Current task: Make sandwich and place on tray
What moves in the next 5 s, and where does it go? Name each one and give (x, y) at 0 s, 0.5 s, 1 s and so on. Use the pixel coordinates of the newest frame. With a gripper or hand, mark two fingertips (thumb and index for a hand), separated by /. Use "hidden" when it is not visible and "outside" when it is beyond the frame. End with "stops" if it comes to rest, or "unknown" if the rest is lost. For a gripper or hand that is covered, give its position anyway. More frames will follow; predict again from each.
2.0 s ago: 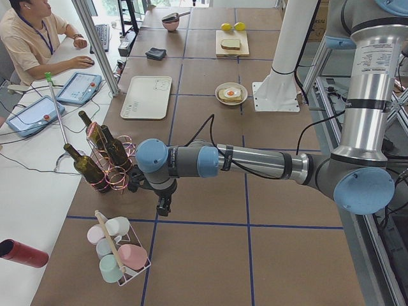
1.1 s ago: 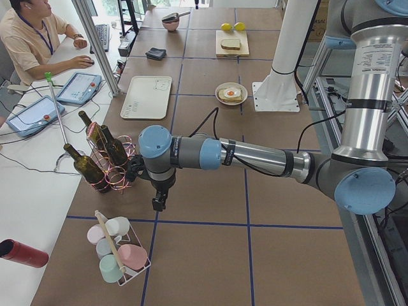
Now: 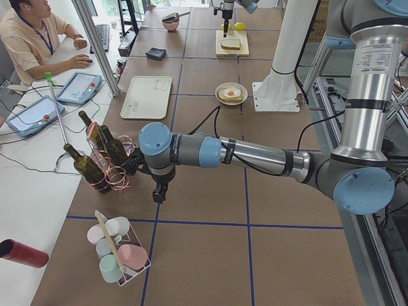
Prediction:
plain bread slice: (230, 44) (230, 44) (230, 44) (230, 44) (230, 44) (230, 44) (230, 44) (229, 45) (227, 47) (228, 61) (229, 78)
robot's right gripper: (224, 37)/(224, 34) (229, 39)/(230, 37) (230, 41)/(231, 38) (231, 41)/(232, 39) (231, 41)/(232, 40) (232, 41)/(232, 40) (231, 41)/(231, 40) (231, 40)/(232, 40) (230, 41)/(230, 41) (224, 54)/(224, 54) (230, 75)/(230, 75)

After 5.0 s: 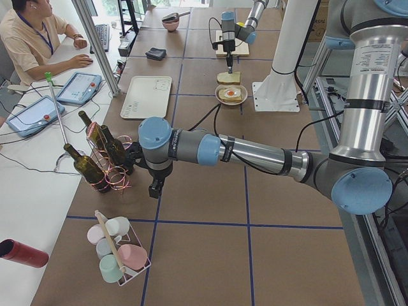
plain bread slice: (229, 78) (229, 82) (229, 87) (230, 89) stops
robot's left gripper: (159, 194)/(167, 172) (159, 195)/(167, 173) (159, 195)/(167, 173) (158, 194)/(167, 172) (159, 194)/(167, 172) (159, 195)/(167, 173) (159, 184)/(167, 164) (182, 147)/(185, 130) (214, 112)/(212, 101) (226, 105)/(224, 97) (226, 105)/(225, 99)
robot's right gripper: (230, 74)/(230, 74) (236, 85)/(236, 85) (234, 86)/(234, 86) (231, 85)/(231, 85) (232, 86)/(232, 86) (232, 86)/(233, 85) (229, 78)/(230, 77) (209, 53)/(213, 53) (203, 41)/(206, 39) stops

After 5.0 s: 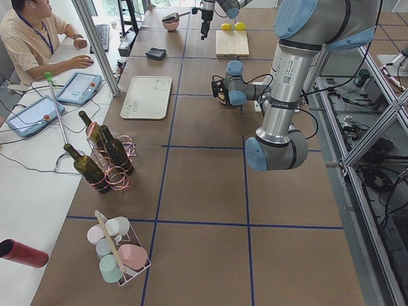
plain bread slice: (231, 90) (231, 90) (231, 90) (231, 90) (231, 90) (231, 89) (230, 87) (228, 83) (215, 77) (190, 81) (168, 84)
round white plate: (231, 94) (231, 94) (231, 94) (231, 94) (231, 94) (231, 93) (230, 90) (228, 87) (215, 81) (190, 84) (168, 88)
bread slice with fried egg: (231, 94) (231, 94) (231, 94) (231, 94) (231, 94) (231, 94) (230, 91) (228, 87) (215, 82) (190, 85) (168, 88)
hand on the left: (87, 58)/(94, 61) (87, 58)/(94, 61) (87, 58)/(94, 61) (87, 58)/(94, 61) (87, 58)/(94, 61) (86, 57)/(93, 61) (83, 54)/(89, 57) (72, 46)/(75, 48) (22, 20)/(18, 15) (17, 21)/(17, 14) (22, 22)/(22, 15)
robot's left gripper: (226, 105)/(225, 99) (228, 106)/(227, 100) (232, 106)/(231, 101) (233, 105)/(233, 102) (233, 106)/(233, 103) (234, 107)/(233, 105) (234, 104)/(234, 104) (235, 97)/(235, 96) (222, 92)/(222, 91) (197, 96)/(197, 95) (173, 96)/(173, 95)

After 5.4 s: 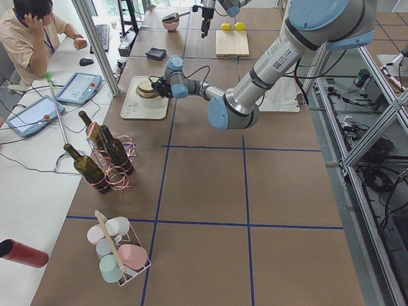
hand on the left: (27, 23)/(26, 15) (27, 24)/(25, 17) (29, 25)/(29, 18) (30, 25)/(35, 18) (30, 25)/(35, 20) (30, 25)/(35, 20) (29, 24)/(34, 20) (28, 24)/(33, 20) (29, 23)/(34, 18) (29, 22)/(34, 16) (30, 21)/(35, 15)
robot's left gripper: (163, 97)/(163, 97) (161, 98)/(161, 98) (162, 99)/(161, 98) (169, 101)/(166, 97) (182, 104)/(180, 99) (185, 129)/(186, 123) (172, 171)/(178, 160) (168, 202)/(176, 182) (182, 206)/(188, 184) (184, 205)/(191, 183) (180, 202)/(187, 181)
robot's right gripper: (203, 38)/(205, 36) (203, 38)/(205, 36) (203, 38)/(205, 36) (203, 38)/(205, 36) (201, 34)/(204, 32) (197, 24)/(199, 20) (197, 14)/(197, 8) (199, 10)/(199, 4) (199, 10)/(200, 4) (201, 10)/(200, 5) (203, 9)/(202, 4)

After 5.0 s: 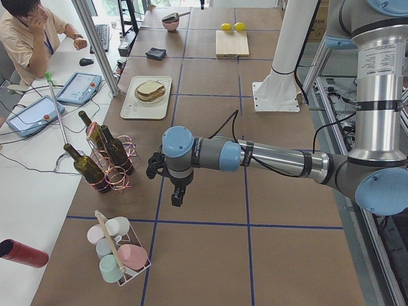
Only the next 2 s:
hand on the left: (30, 21)/(35, 15) (28, 21)/(29, 15) (25, 22)/(23, 16) (30, 22)/(31, 18) (37, 23)/(45, 21)
robot's left gripper: (180, 202)/(187, 181) (182, 205)/(188, 183) (187, 210)/(193, 188) (190, 212)/(195, 190) (190, 213)/(196, 191)

